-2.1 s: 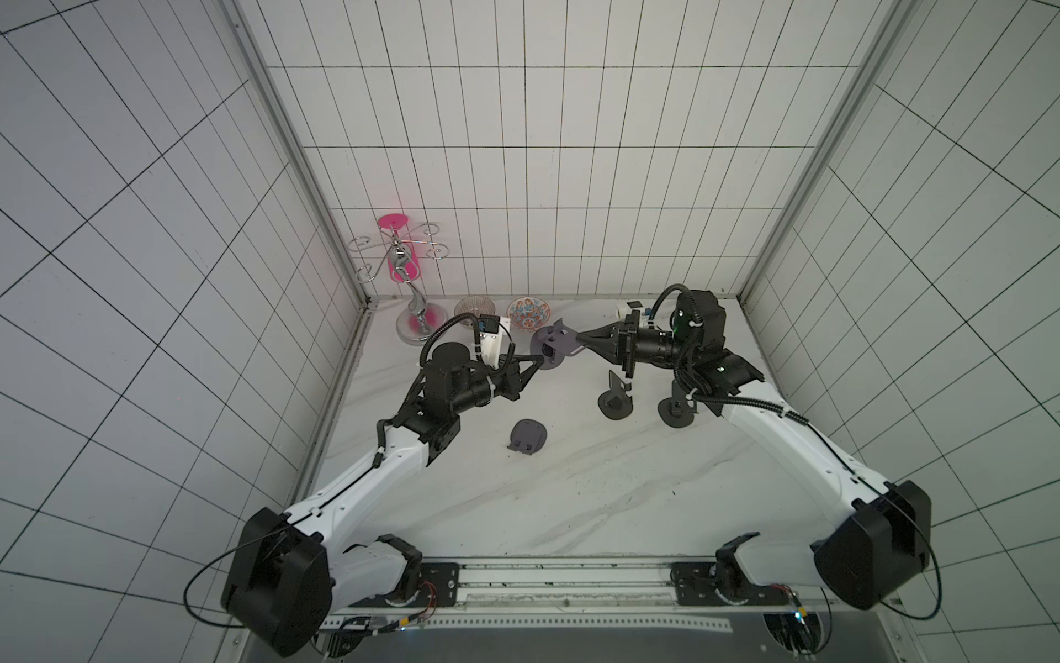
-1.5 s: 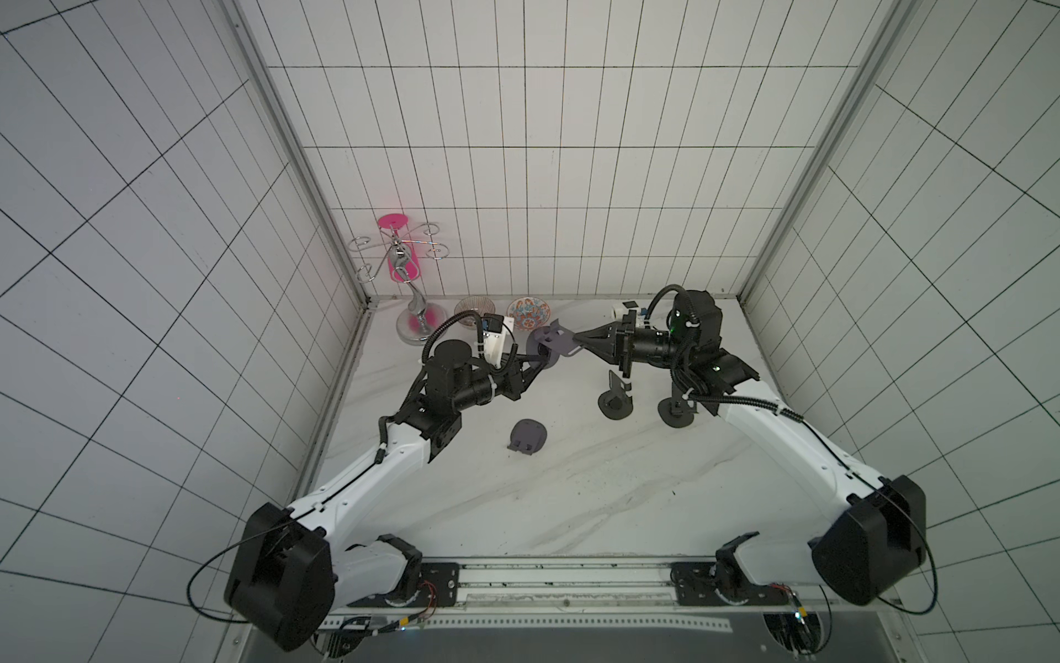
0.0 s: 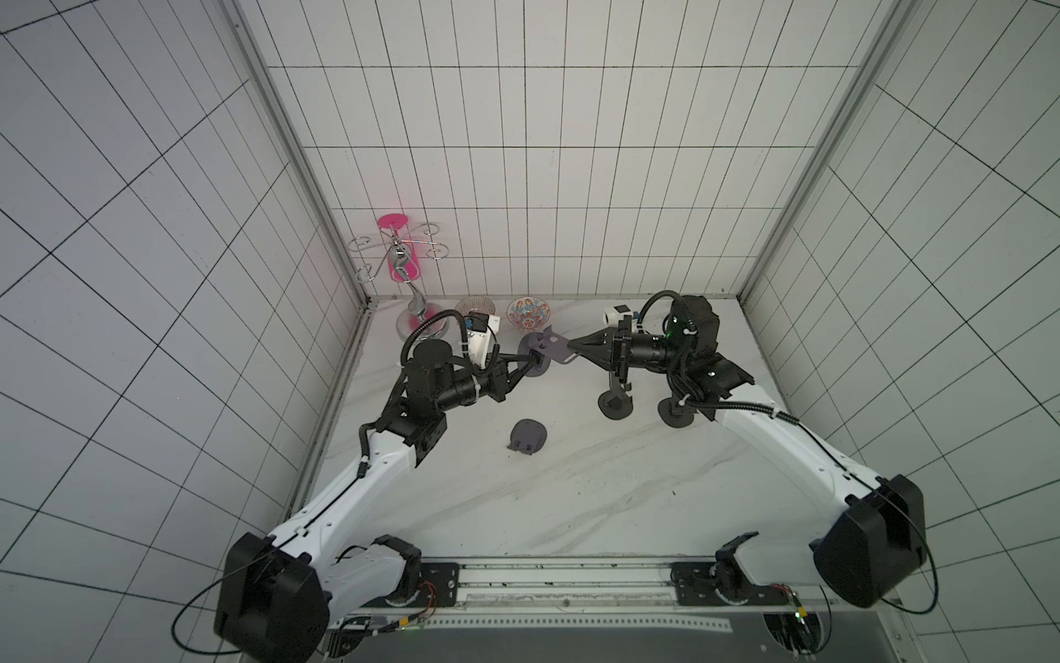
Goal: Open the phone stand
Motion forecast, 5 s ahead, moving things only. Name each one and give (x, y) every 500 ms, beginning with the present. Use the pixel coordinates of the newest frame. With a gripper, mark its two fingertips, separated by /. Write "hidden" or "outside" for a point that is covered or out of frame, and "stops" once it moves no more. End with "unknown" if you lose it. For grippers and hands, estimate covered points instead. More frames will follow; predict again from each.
robot's left gripper: (531, 358)/(532, 358) (530, 363)/(531, 363) (535, 357)/(535, 356) (538, 360)/(539, 360) (540, 372)/(541, 371) (540, 372)/(541, 371) (542, 378)/(544, 377) (545, 374)/(547, 374) stops
robot's right gripper: (571, 342)/(571, 343) (588, 313)/(587, 332) (581, 363)/(595, 367) (554, 378)/(573, 376) (541, 369)/(561, 366) (545, 367)/(548, 366) (550, 370)/(555, 369) (553, 366)/(558, 365) (559, 365)/(564, 364) stops

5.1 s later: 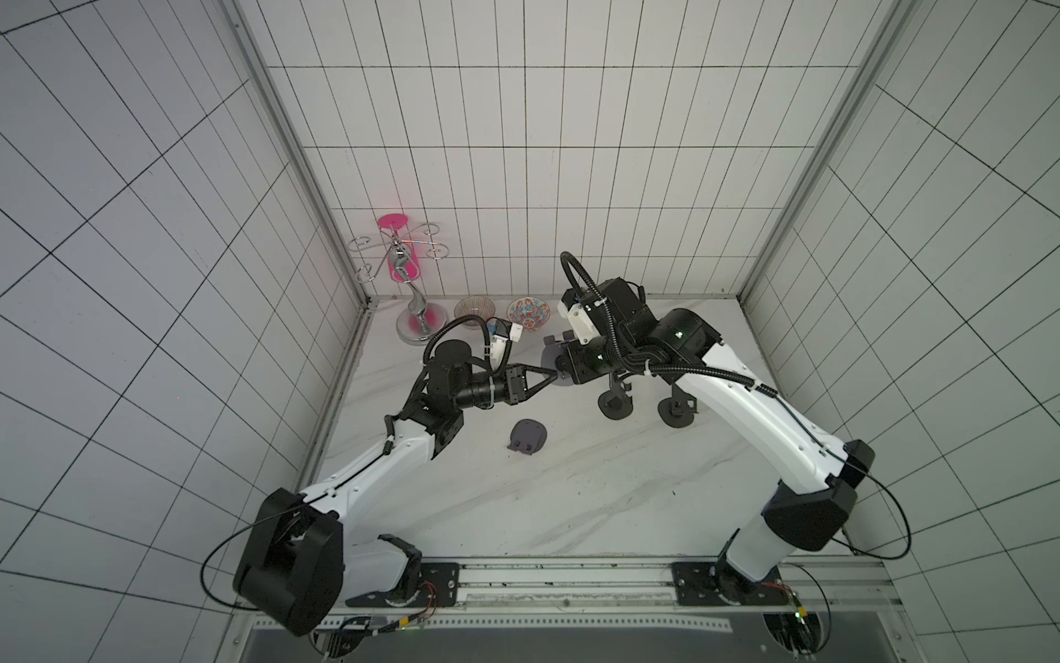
purple-grey phone stand: (560, 360) (561, 356) (562, 349) (563, 344) (563, 344) (564, 341) (567, 331) (569, 325) (565, 331) (548, 373) (553, 379)
robot's left gripper: (554, 375)/(554, 375) (556, 370)/(556, 371) (557, 369)/(558, 369) (558, 362)/(558, 362) (557, 362)/(558, 363) (557, 364)/(557, 364) (561, 355)/(561, 355) (562, 347)/(562, 347) (563, 343)/(563, 344) (533, 405)/(533, 405) (539, 402)/(539, 401)
robot's right gripper: (562, 364)/(567, 362) (564, 358)/(569, 356) (566, 355)/(571, 353) (566, 347)/(572, 346) (564, 350)/(569, 349) (565, 351)/(570, 350) (568, 338)/(574, 338) (571, 330)/(575, 331) (571, 326)/(576, 327) (601, 317)/(615, 318) (601, 369)/(627, 363)

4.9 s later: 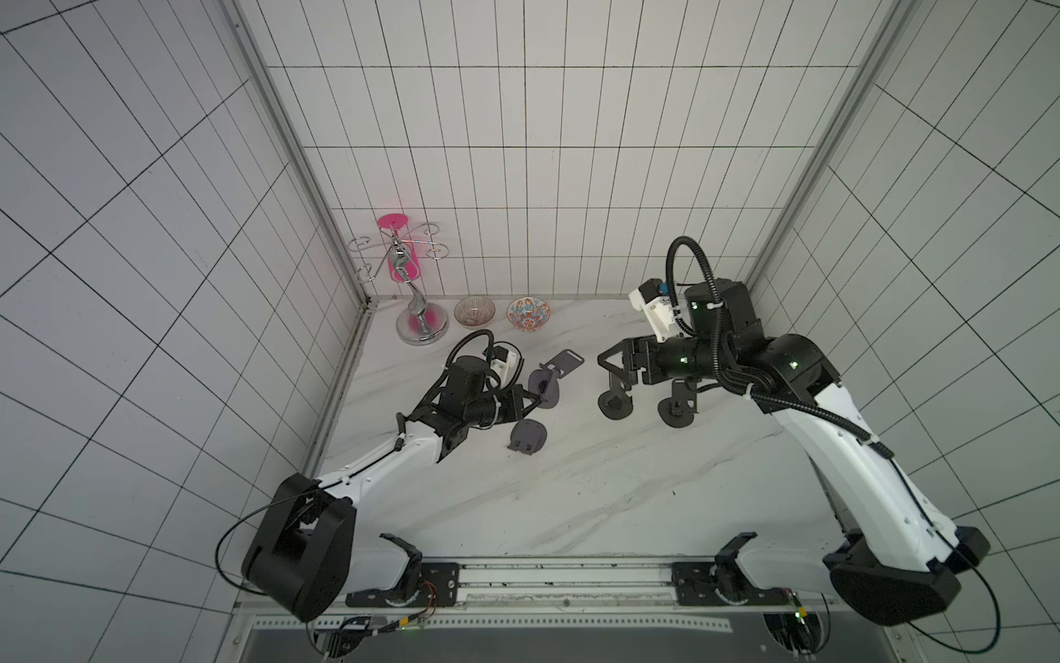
purple-grey phone stand: (552, 378) (560, 385) (563, 383) (563, 381) (569, 384) (575, 388) (580, 388) (581, 383) (580, 381) (583, 388) (581, 398)
robot's left gripper: (539, 400)/(540, 400) (547, 407)/(547, 407) (549, 408)/(549, 408) (550, 406)/(550, 406) (556, 405)/(556, 405) (560, 414)/(560, 414) (561, 413)/(561, 413) (564, 406)/(564, 406) (564, 401)/(564, 401) (569, 408)/(569, 408) (571, 415)/(571, 414)
robot's right gripper: (600, 360)/(625, 355) (591, 373)/(614, 367) (571, 356)/(587, 348) (565, 350)/(566, 350) (573, 350)/(574, 349) (586, 366)/(586, 366) (586, 363)/(587, 362) (589, 355)/(589, 355) (586, 353)/(586, 352) (578, 370)/(579, 369) (572, 384)/(572, 383)

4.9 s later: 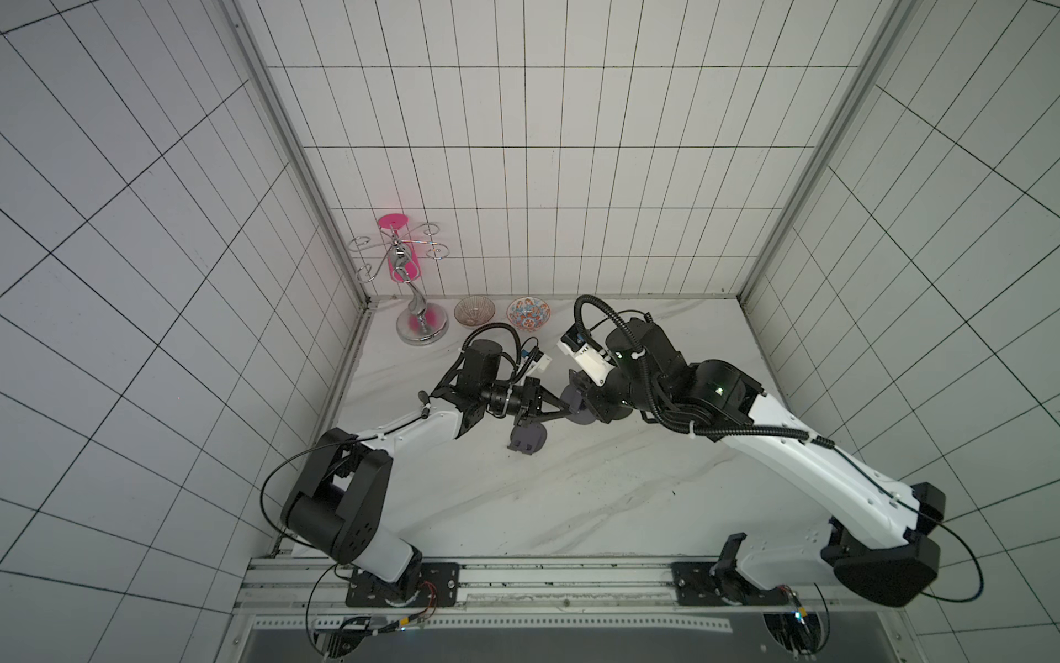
purple-grey phone stand: (583, 396) (573, 403) (565, 403) (559, 399) (552, 394) (545, 390) (542, 384) (538, 380) (537, 385) (538, 378) (547, 372)
robot's left gripper: (570, 413)/(571, 412) (569, 421)/(569, 421) (564, 420)/(564, 419) (558, 416)/(558, 416) (547, 412)/(547, 411) (539, 403)/(539, 403) (535, 400)/(535, 400) (533, 393)/(533, 393) (532, 399)/(532, 398) (533, 396)/(539, 390) (521, 394)/(526, 390)
robot's right gripper: (571, 382)/(572, 381) (562, 398)/(563, 397) (556, 397)/(557, 396) (556, 390)/(557, 389) (548, 382)/(548, 381) (541, 368)/(541, 367) (538, 362)/(538, 361) (532, 356)/(533, 356) (532, 358)/(533, 358) (536, 358)/(536, 357) (544, 353)/(544, 352)

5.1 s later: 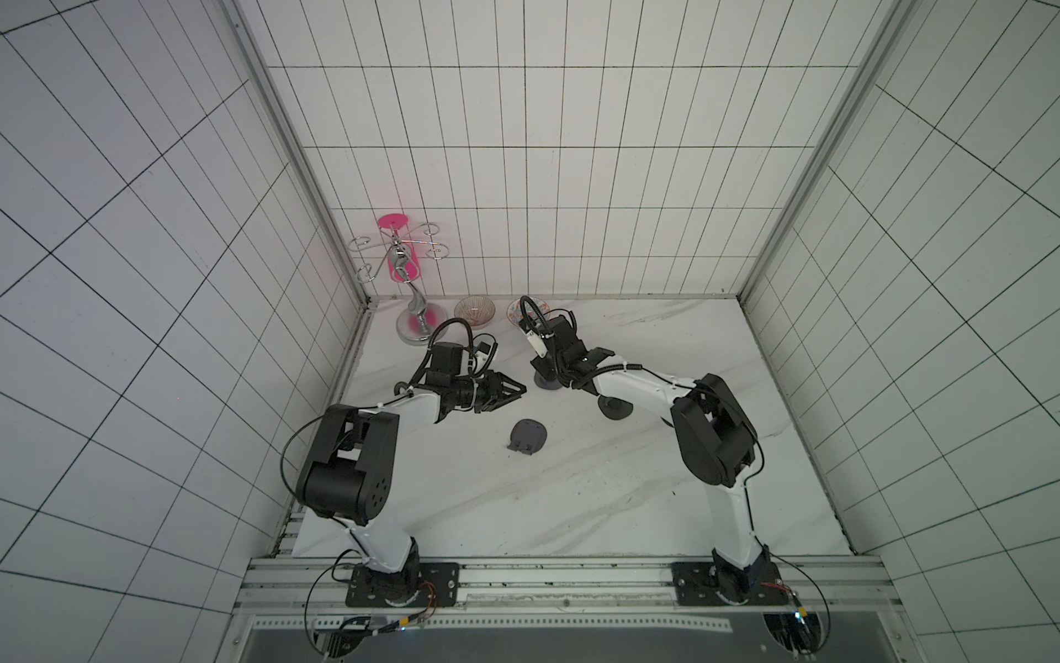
purple-grey phone stand: (548, 371) (549, 367) (551, 365) (554, 365) (558, 365) (563, 364) stops
robot's right gripper: (545, 352)/(545, 351) (548, 346)/(548, 346) (550, 345)/(551, 344) (557, 359)/(559, 358) (556, 360)/(558, 358) (567, 353)/(569, 352) (573, 355)/(577, 353) (568, 368)/(585, 361) (570, 360)/(587, 351) (569, 366)/(581, 357) (568, 352)/(576, 348)

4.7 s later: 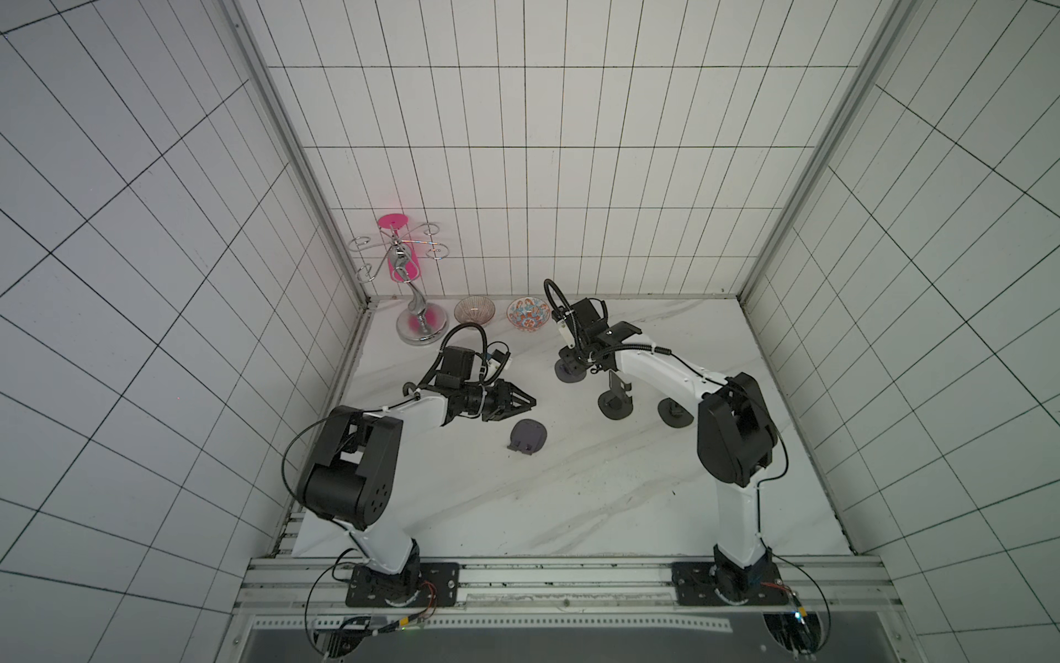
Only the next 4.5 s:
robot's left gripper: (531, 407)/(536, 404) (531, 407)/(536, 404) (531, 408)/(536, 404) (531, 409)/(536, 405) (531, 409)/(536, 405) (531, 409)/(536, 405) (531, 409)/(536, 405) (528, 407)/(534, 403) (524, 404)/(530, 401) (499, 428)/(517, 426)
robot's right gripper: (569, 358)/(582, 350) (572, 352)/(573, 352) (567, 350)/(568, 350) (566, 346)/(567, 346) (570, 349)/(571, 349) (567, 347)/(567, 347) (567, 346)/(568, 345) (567, 376)/(578, 365) (566, 344)/(583, 333) (587, 379)/(607, 372)

